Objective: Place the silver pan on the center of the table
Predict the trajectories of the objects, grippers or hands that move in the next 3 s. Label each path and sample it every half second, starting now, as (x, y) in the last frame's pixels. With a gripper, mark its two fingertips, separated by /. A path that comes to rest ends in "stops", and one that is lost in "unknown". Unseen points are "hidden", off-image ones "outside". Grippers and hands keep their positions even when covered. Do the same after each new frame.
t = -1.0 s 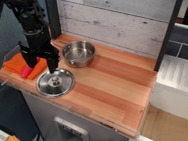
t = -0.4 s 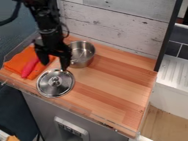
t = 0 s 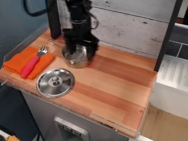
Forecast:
silver pan: (78, 54) (78, 54) (80, 55) (86, 56) (91, 61) (97, 67) (100, 71)
black robot gripper: (72, 54)/(90, 59) (83, 58)/(94, 63) (91, 61)/(98, 65) (97, 63)/(101, 67) (100, 68)/(107, 73) (102, 74)/(113, 80) (104, 77)/(117, 84)

